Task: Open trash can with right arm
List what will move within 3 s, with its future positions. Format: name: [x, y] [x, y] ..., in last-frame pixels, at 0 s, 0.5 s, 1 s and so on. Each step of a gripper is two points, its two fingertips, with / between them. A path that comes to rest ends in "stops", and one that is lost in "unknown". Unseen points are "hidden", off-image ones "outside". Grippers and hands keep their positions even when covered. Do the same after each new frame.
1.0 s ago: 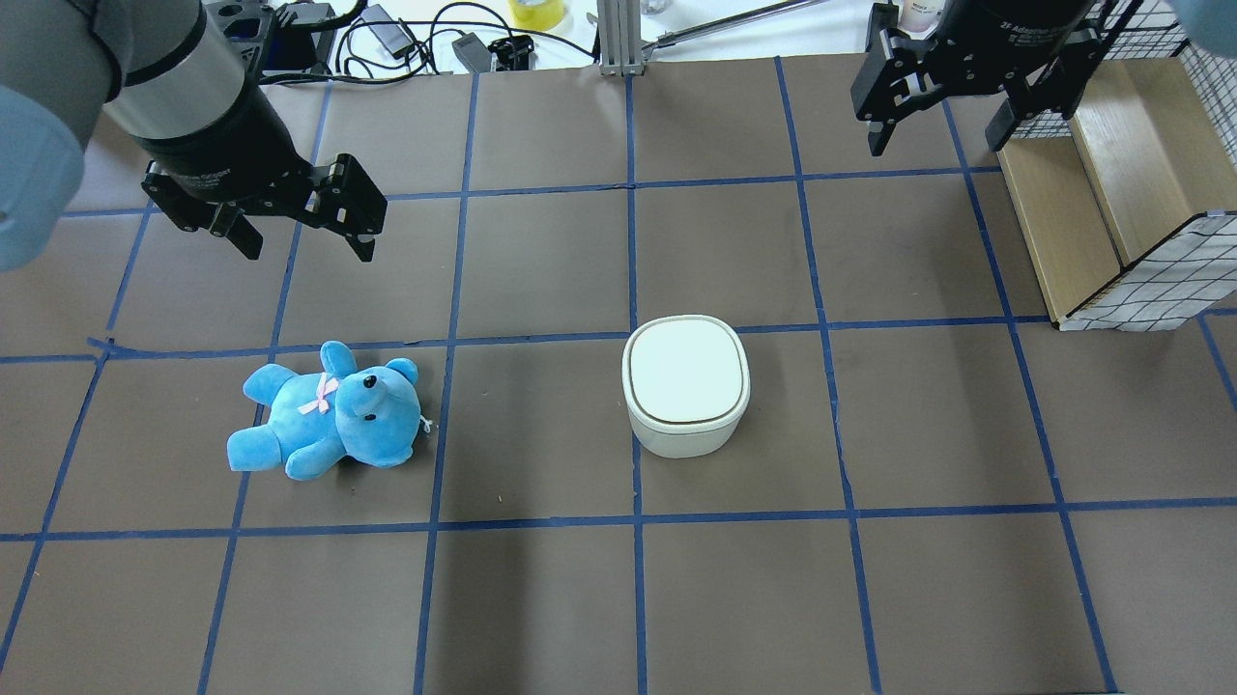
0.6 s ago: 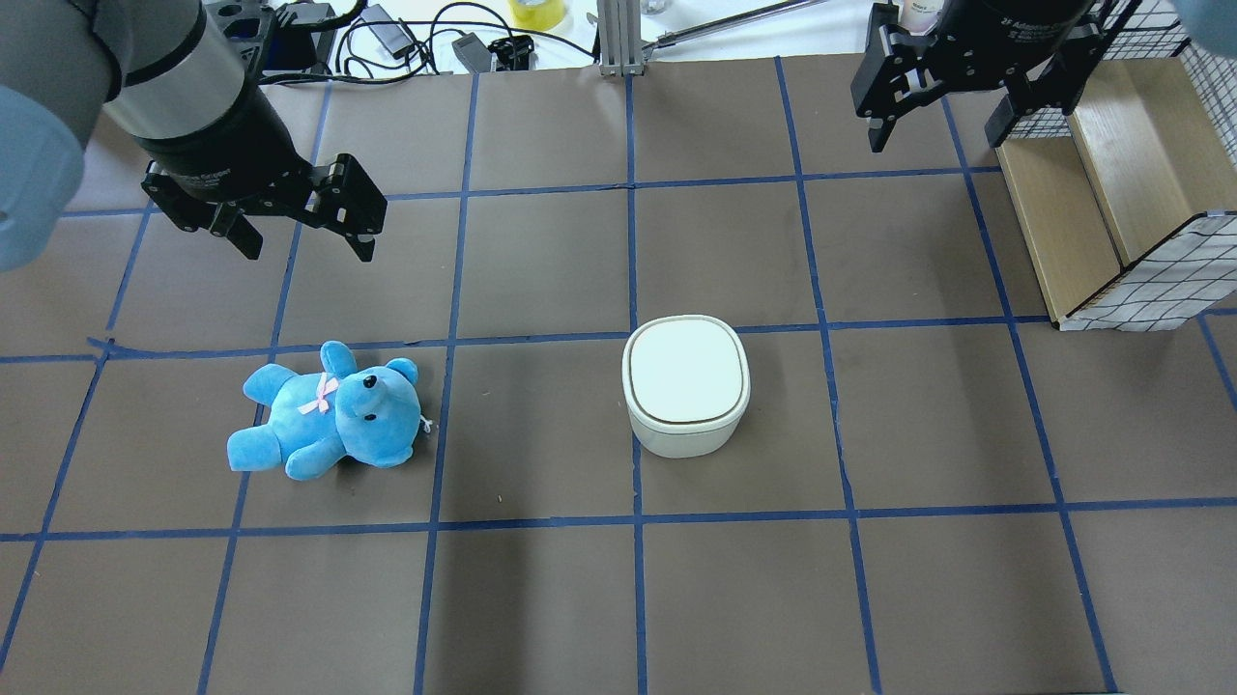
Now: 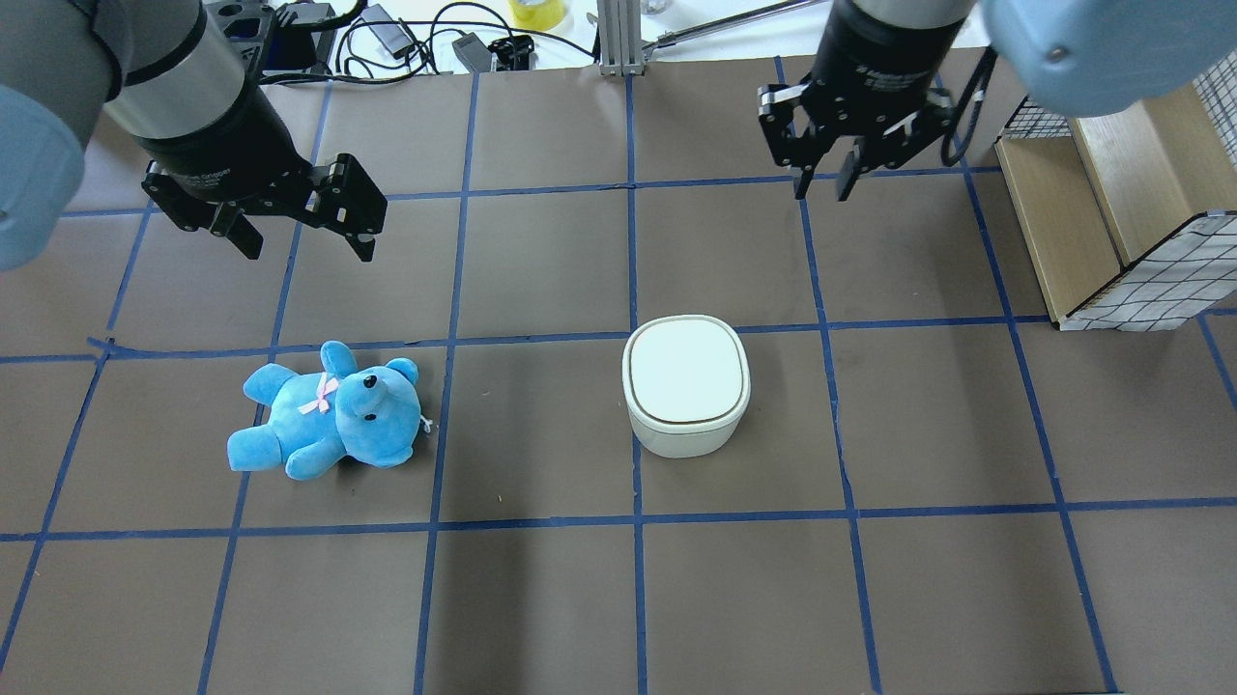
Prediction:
white trash can lid: [684, 369] [684, 369] [684, 369] [682, 368] [678, 367] [667, 360] [659, 355]
robot's right gripper: [797, 193]/[841, 194] [721, 283]/[721, 283] [709, 355]/[709, 355] [710, 373]/[710, 373] [708, 331]/[715, 331] [711, 211]/[799, 208] [813, 138]/[922, 135]

